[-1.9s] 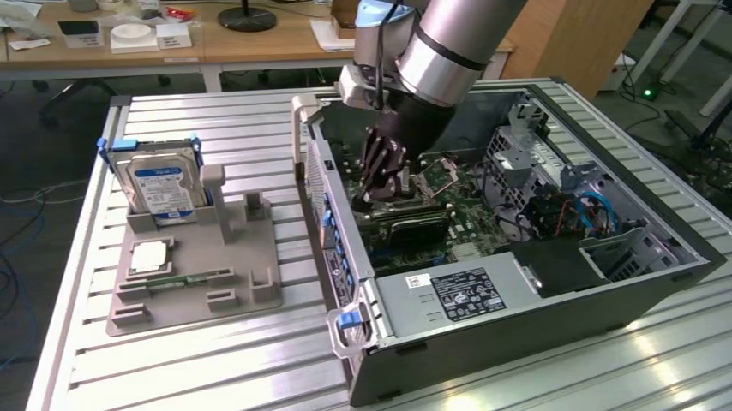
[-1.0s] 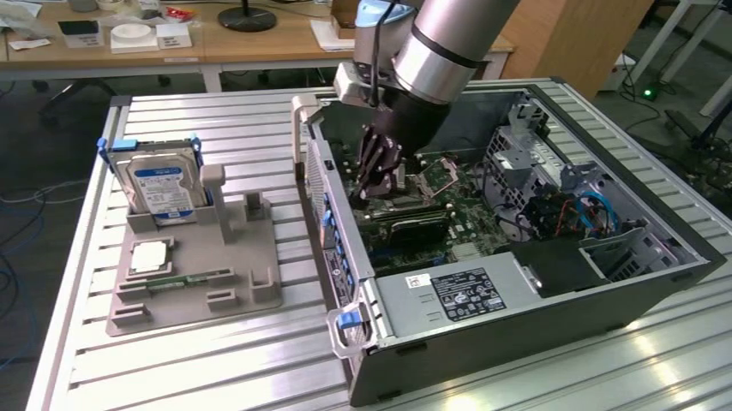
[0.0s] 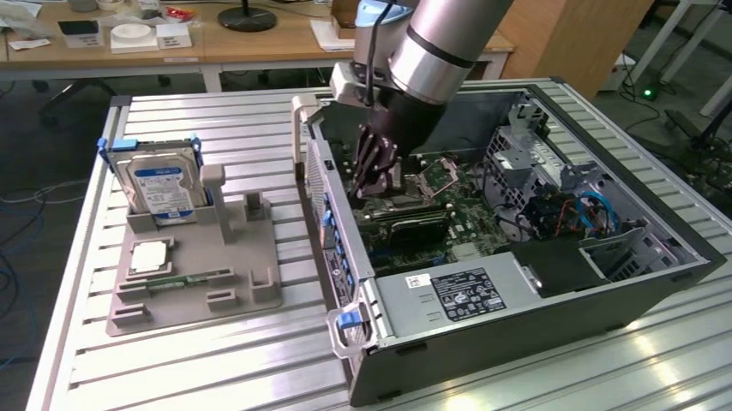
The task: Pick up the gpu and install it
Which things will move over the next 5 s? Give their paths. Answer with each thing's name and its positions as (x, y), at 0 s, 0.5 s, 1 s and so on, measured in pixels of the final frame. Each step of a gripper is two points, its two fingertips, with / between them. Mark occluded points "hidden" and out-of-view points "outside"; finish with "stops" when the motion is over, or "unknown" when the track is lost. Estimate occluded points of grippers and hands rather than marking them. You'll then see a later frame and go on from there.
gripper: (354, 206)/(354, 206) (354, 208)/(354, 208) (354, 210)/(354, 210) (354, 211)/(354, 211) (353, 211)/(353, 211) (352, 212)/(352, 213) (353, 213)/(353, 213) (354, 213)/(354, 213) (357, 213)/(357, 214) (363, 214)/(363, 214) (373, 213)/(373, 214)

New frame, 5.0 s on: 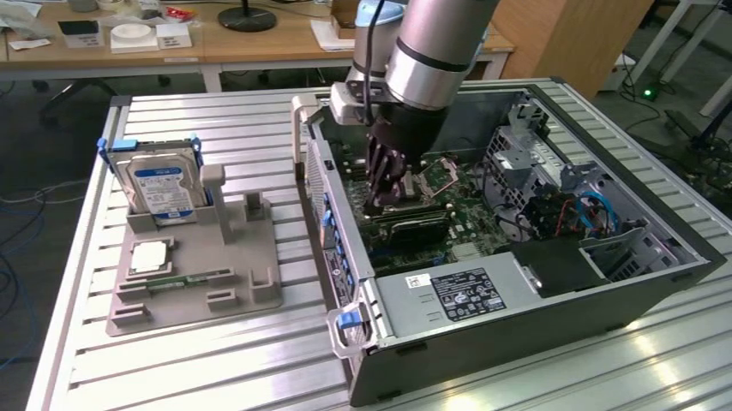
gripper: (373, 213)/(373, 214) (378, 215)/(379, 215) (378, 217)/(378, 217) (379, 219)/(379, 219) (384, 218)/(384, 219) (382, 220)/(382, 220) (382, 221)/(382, 221) (382, 223)/(382, 223) stops

